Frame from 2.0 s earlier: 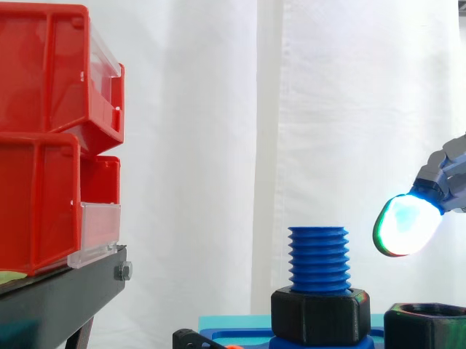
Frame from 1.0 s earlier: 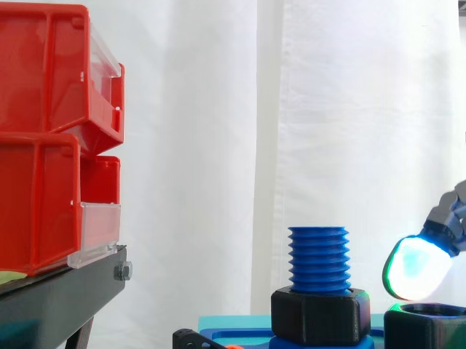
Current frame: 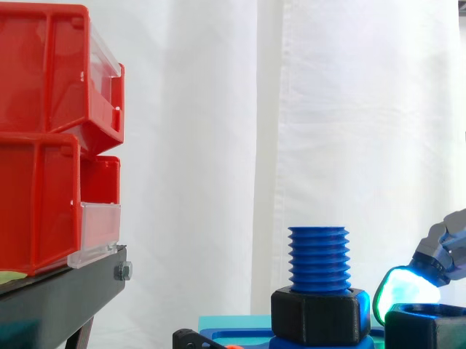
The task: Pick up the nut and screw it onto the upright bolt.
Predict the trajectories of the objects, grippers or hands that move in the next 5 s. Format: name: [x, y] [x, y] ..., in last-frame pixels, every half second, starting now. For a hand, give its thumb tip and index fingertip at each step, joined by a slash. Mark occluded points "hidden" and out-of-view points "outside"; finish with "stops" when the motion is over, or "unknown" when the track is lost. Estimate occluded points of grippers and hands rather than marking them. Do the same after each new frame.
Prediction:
black hex nut: [434, 332] [430, 328] [427, 324] [427, 305] [427, 285] [425, 174] [392, 147] [352, 143] [312, 138] [305, 160] [301, 177]
five-fingered robot hand: [465, 305]/[390, 320] [462, 314]/[395, 320] [459, 323]/[399, 320] [457, 296]/[403, 306] [454, 268]/[408, 292] [452, 148]/[402, 195] [420, 122]/[370, 171] [380, 119]/[331, 165] [341, 117]/[293, 159] [335, 140]/[287, 177] [332, 159]/[283, 193]

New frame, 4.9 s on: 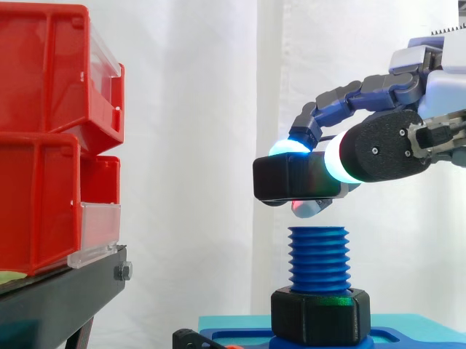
black hex nut: [300, 177] [305, 183] [310, 192] [315, 202] [315, 203] [313, 203] [314, 203] [315, 204] [314, 211] [314, 218] [313, 223]
five-fingered robot hand: [330, 159]/[283, 192] [338, 164]/[285, 199] [345, 175]/[287, 210] [352, 185]/[289, 220] [350, 186]/[288, 221] [348, 187]/[288, 222] [348, 188]/[289, 224] [349, 185]/[287, 222] [354, 198]/[291, 232] [359, 211]/[295, 242] [363, 222]/[296, 249]

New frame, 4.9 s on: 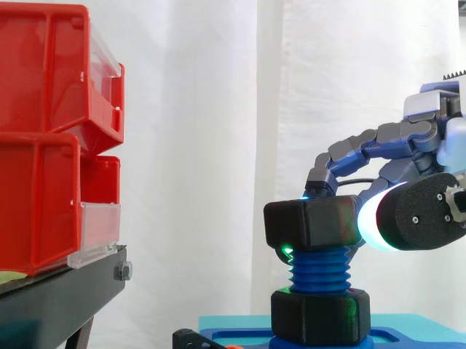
black hex nut: [313, 223] [314, 223] [315, 223] [315, 222] [315, 222] [315, 222] [315, 222] [318, 225] [323, 230] [325, 233] [321, 234]
five-fingered robot hand: [363, 222]/[299, 250] [364, 221]/[288, 246] [363, 186]/[260, 232] [355, 114]/[248, 217] [337, 38]/[240, 176] [338, 40]/[238, 180] [343, 60]/[238, 198] [344, 78]/[244, 212] [339, 94]/[261, 220] [335, 108]/[282, 227] [333, 120]/[307, 230]

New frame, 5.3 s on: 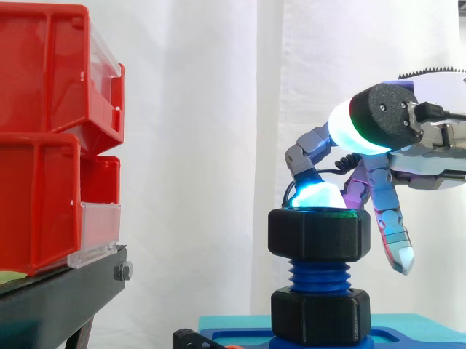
five-fingered robot hand: [334, 127]/[323, 233] [323, 75]/[250, 181] [320, 27]/[217, 115] [337, 48]/[222, 138] [354, 78]/[236, 176] [364, 106]/[255, 207] [367, 116]/[277, 224] [363, 104]/[285, 216] [356, 75]/[259, 177] [349, 45]/[233, 139] [366, 54]/[232, 163]

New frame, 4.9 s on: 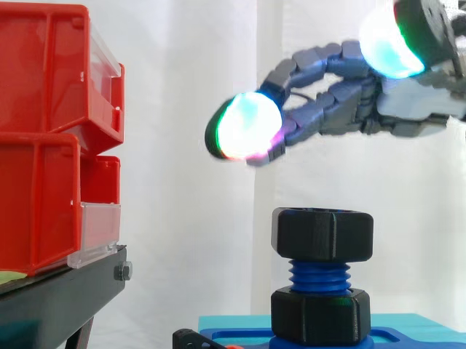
five-fingered robot hand: [366, 39]/[233, 150] [368, 115]/[226, 215] [365, 145]/[236, 245] [357, 145]/[266, 248] [350, 140]/[299, 240] [343, 111]/[277, 205] [343, 81]/[226, 170] [356, 100]/[226, 193] [358, 106]/[226, 206] [353, 99]/[226, 210] [353, 111]/[228, 226]

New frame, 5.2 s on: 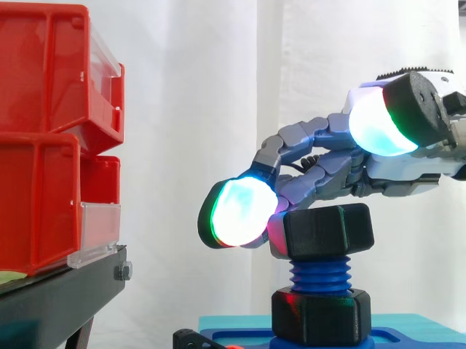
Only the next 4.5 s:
black hex nut: [321, 232] [324, 234] [325, 235] [322, 238] [319, 240] [317, 241] [317, 241] [319, 242] [321, 243] [323, 244]
five-fingered robot hand: [355, 122]/[229, 237] [353, 127]/[248, 246] [351, 125]/[261, 247] [341, 96]/[251, 210] [332, 67]/[241, 174] [338, 74]/[237, 183] [354, 105]/[238, 220] [357, 122]/[257, 235] [351, 128]/[289, 234] [347, 133]/[315, 233]

